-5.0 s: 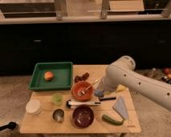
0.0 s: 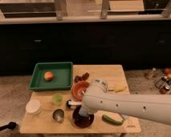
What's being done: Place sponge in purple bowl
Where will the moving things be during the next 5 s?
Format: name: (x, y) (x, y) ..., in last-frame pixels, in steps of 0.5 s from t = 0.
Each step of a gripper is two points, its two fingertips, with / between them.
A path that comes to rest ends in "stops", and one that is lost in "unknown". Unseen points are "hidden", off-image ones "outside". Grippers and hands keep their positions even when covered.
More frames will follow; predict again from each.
blue sponge: (85, 110) (85, 111) (85, 111) (85, 111) (85, 111) (85, 111) (84, 111) (83, 112) (83, 112) stops
robot's right gripper: (87, 114)/(86, 113) (87, 114)/(86, 114) (87, 115)/(86, 115) (87, 115)/(86, 115) (88, 115)/(86, 114) (88, 116)/(86, 115) (87, 116)/(86, 115) (87, 116)/(86, 116) (87, 117)/(86, 116) stops

